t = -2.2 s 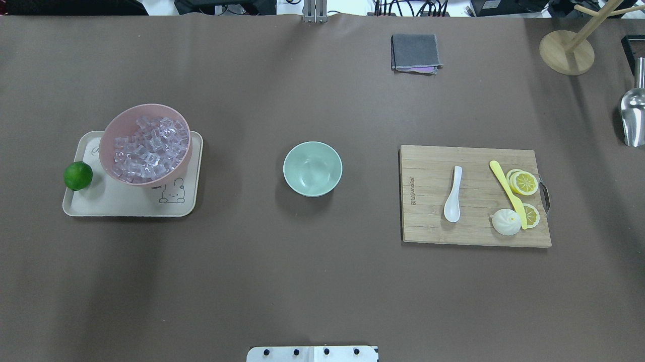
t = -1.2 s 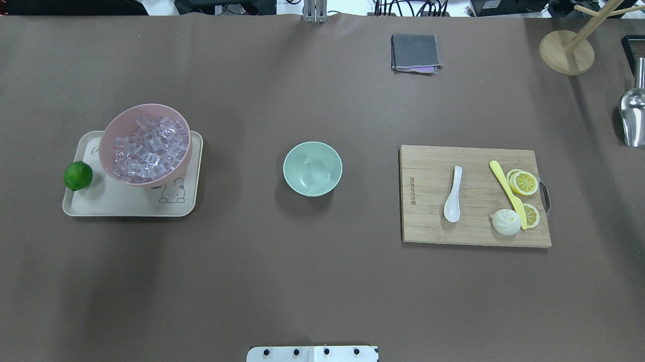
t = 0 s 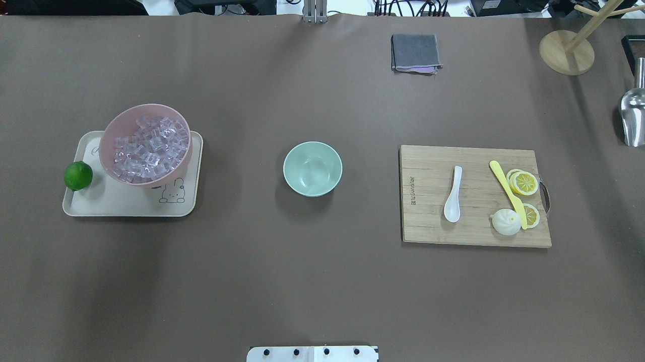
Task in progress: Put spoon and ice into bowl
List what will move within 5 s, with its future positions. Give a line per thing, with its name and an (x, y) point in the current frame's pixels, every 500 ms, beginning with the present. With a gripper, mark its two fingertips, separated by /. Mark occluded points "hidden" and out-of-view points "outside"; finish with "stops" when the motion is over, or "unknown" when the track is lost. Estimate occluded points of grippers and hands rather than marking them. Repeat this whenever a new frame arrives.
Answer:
white ceramic spoon: (453, 196) (453, 196) (453, 196) (453, 196) (453, 196) (453, 196) (455, 197) (458, 200) (446, 195) (404, 180) (342, 158)
robot's left gripper: outside outside outside outside/(22, 121) (40, 124)/(78, 125) (81, 128)/(118, 131) (91, 132)/(127, 136) (93, 132)/(129, 137) (94, 132)/(130, 137) (93, 131)/(129, 136) (107, 139)/(143, 146)
robot's right gripper: outside outside (639, 109)/outside (553, 112)/(590, 110) (473, 148)/(505, 150) (454, 173)/(483, 174) (449, 186)/(475, 186) (455, 189)/(469, 189) (457, 188)/(460, 188) (407, 166)/(410, 167) (347, 142)/(350, 143)

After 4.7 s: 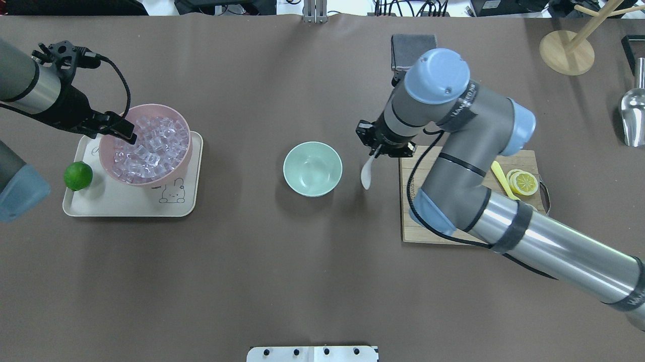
white ceramic spoon: (369, 168) (329, 156) (317, 163) stops
clear ice cube: (153, 159) (153, 159) (153, 159) (153, 159) (153, 159) (154, 160) (155, 161) (156, 162) (156, 163) (167, 153) (204, 130)
robot's left gripper: (96, 134)/(133, 139) (116, 139)/(151, 147) (126, 146)/(158, 153) (133, 147)/(158, 153) (137, 149)/(159, 155) (140, 154)/(158, 158) (139, 155)/(157, 159) (141, 159)/(159, 162) (148, 161)/(156, 163) (158, 151)/(166, 153) (197, 124)/(206, 125)
robot's right gripper: (377, 154)/(380, 155) (339, 139)/(341, 141) (328, 146)/(330, 148) (325, 142)/(332, 149) (357, 131)/(388, 151) (425, 130)/(461, 148) (472, 127)/(509, 141) (492, 122)/(529, 135) (523, 119)/(561, 130) (538, 114)/(576, 125) (575, 109)/(614, 117)

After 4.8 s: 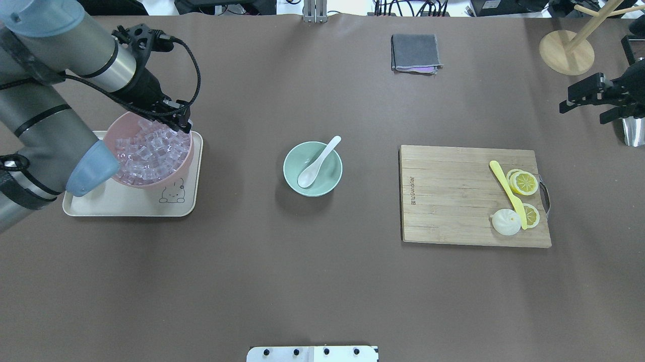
clear ice cube: (186, 131) (240, 129) (286, 166) (308, 187) stops
robot's left gripper: (178, 130)/(186, 132) (255, 131)/(264, 132) (300, 160)/(310, 160) (254, 146)/(292, 147) (54, 87)/(97, 97) outside outside outside outside outside outside
robot's right gripper: (562, 110)/(600, 119) (616, 117)/outside (641, 129)/outside (643, 130)/outside outside outside outside outside outside stops

